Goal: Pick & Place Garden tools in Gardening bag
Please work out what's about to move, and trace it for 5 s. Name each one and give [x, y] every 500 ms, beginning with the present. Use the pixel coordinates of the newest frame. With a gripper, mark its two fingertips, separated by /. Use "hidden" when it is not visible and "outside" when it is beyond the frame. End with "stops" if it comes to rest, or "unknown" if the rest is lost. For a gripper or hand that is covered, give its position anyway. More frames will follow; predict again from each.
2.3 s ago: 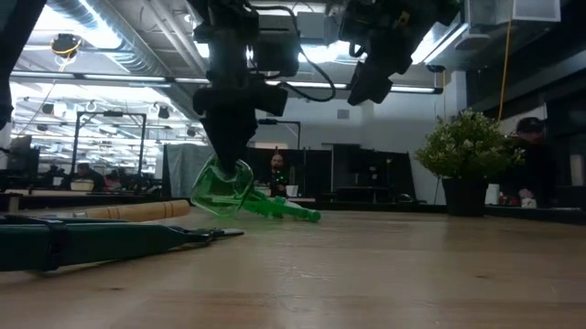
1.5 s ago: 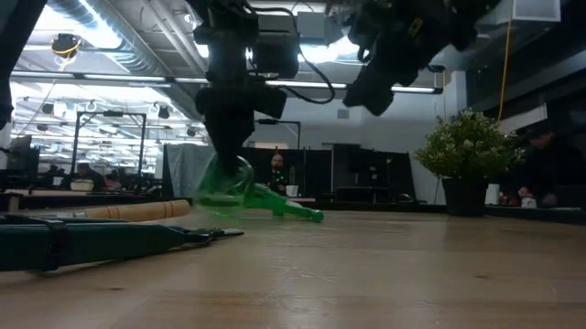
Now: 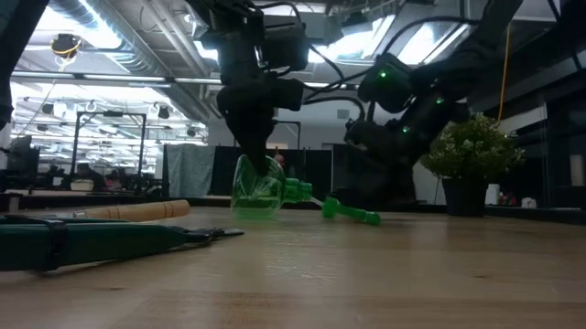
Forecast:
green translucent spray bottle: [263, 186] [262, 186] [267, 180] [287, 143] [313, 89] [337, 52] [352, 15] [348, 0] hidden hidden hidden
white and green trigger spray head: [342, 209] [338, 203] [342, 187] [352, 142] [367, 69] [377, 29] hidden hidden hidden hidden hidden
robot's left gripper: [260, 174]/[259, 172] [262, 174]/[260, 172] [268, 170]/[271, 167] [285, 121]/[290, 120] [307, 64]/[316, 61] [331, 28]/[339, 23] outside outside outside outside outside
robot's right gripper: [344, 207]/[354, 216] [330, 198]/[334, 201] [327, 180]/[330, 184] [340, 124]/[342, 129] [363, 43]/[365, 51] outside/[390, 9] outside outside outside outside outside

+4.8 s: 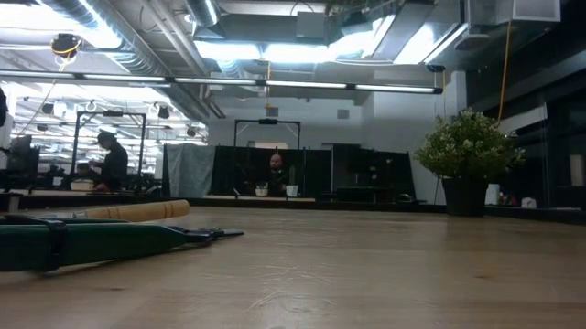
green translucent spray bottle: hidden hidden hidden hidden hidden hidden [337, 0] [337, 0] hidden [339, 0] [331, 42]
robot's left gripper: outside outside outside outside outside outside outside outside outside outside [313, 22]/[319, 13]
robot's right gripper: outside outside outside outside outside outside outside outside outside outside outside/[343, 6]

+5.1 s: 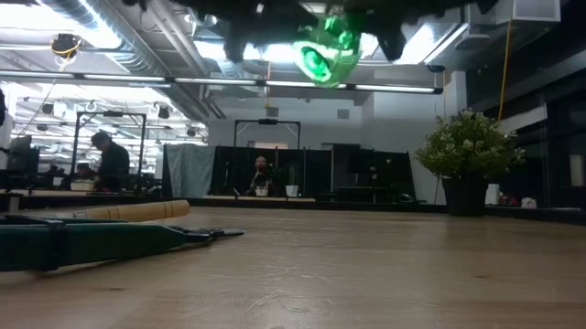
green translucent spray bottle: [330, 52] [328, 112] [325, 172] [341, 190] [338, 189] [341, 190] [357, 191] stops
white and green trigger spray head: [352, 5] [347, 54] [342, 102] [341, 110] [342, 95] [345, 98] [351, 102] stops
robot's left gripper: [309, 35]/[315, 26] [306, 131]/[310, 125] [293, 173]/[296, 169] [294, 153]/[295, 146] [303, 131]/[305, 123] [318, 137]/[317, 129] [342, 158]/[346, 156] [353, 141]/[360, 136] [357, 141]/[364, 135] [363, 151]/[370, 146] [359, 160]/[365, 155]
robot's right gripper: [344, 3]/[343, 19] [327, 78]/[326, 91] [324, 111]/[323, 124] [322, 107]/[321, 120] [327, 93]/[325, 107] [333, 97]/[329, 111] [335, 101]/[332, 115] stops

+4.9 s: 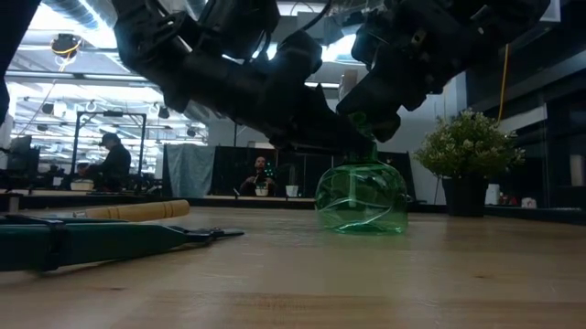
white and green trigger spray head: [353, 104] [361, 95] [350, 102] [346, 106] [343, 110] stops
robot's left gripper: [362, 154]/[368, 150] [349, 162]/[353, 159] [350, 161]/[354, 157] [350, 161]/[354, 157] [349, 162]/[353, 158] [349, 162]/[353, 158] [348, 162]/[353, 159] [348, 163]/[353, 159] [346, 166]/[351, 162] stops
robot's right gripper: [337, 102]/[334, 117] [351, 94]/[346, 109] [348, 104]/[342, 118] [344, 102]/[336, 123] [366, 91]/[356, 109] [359, 83]/[352, 101] [345, 98]/[343, 114] [347, 100]/[345, 113] [355, 105]/[353, 113] [361, 79]/[359, 89] [340, 53]/[341, 79]

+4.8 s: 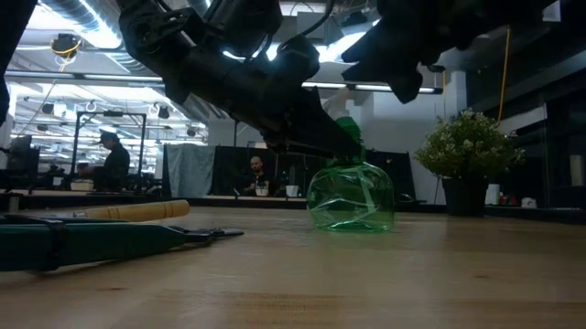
white and green trigger spray head: [341, 113] [341, 113] [341, 113] [343, 113] [348, 115] [350, 114] [355, 122] stops
robot's left gripper: [345, 167]/[350, 163] [345, 167]/[350, 163] [344, 167]/[350, 164] [343, 168]/[349, 165] [343, 168]/[349, 165] [340, 170]/[347, 166] [331, 172]/[341, 169] stops
robot's right gripper: [343, 52]/[343, 69] [335, 66]/[339, 90] [324, 86]/[334, 100] [329, 94]/[341, 109] [347, 105]/[350, 108] [357, 95]/[359, 97] [355, 78]/[356, 80] [370, 86]/[371, 87] [378, 94]/[378, 95] [373, 124]/[373, 126] [360, 119]/[363, 133]

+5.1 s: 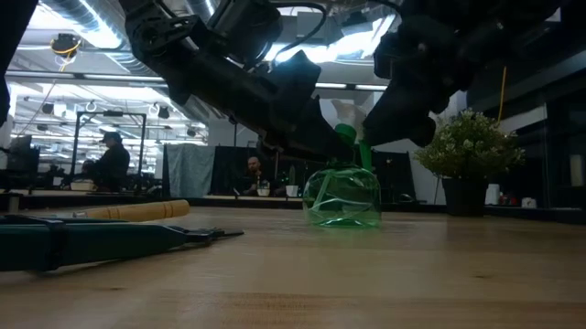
green translucent spray bottle: [342, 191] [332, 169] [319, 115] [305, 70] [301, 71] [299, 71] [298, 72] [298, 73] [298, 73] [295, 68] [285, 50]
white and green trigger spray head: [353, 125] [349, 107] [330, 58] [309, 17] [306, 18] [305, 18] [304, 19] [303, 20] [303, 20] [301, 15] [290, 5]
beige and green gardening bag: hidden hidden hidden hidden hidden hidden hidden hidden [542, 146] [485, 150] [445, 153]
robot's left gripper: [337, 169]/[345, 165] [332, 141]/[338, 135] [327, 68]/[331, 56] [300, 47]/[303, 35] [296, 48]/[300, 37] [296, 49]/[299, 39] [295, 50]/[299, 39] [294, 51]/[298, 40] [294, 51]/[298, 40] [294, 51]/[298, 40] [273, 27]/[277, 15]
robot's right gripper: [365, 120]/[367, 136] [423, 75]/[418, 100] [473, 31]/[469, 60] outside outside outside outside outside [508, 147]/[508, 147] [389, 136]/[389, 136] [360, 100]/[360, 100]

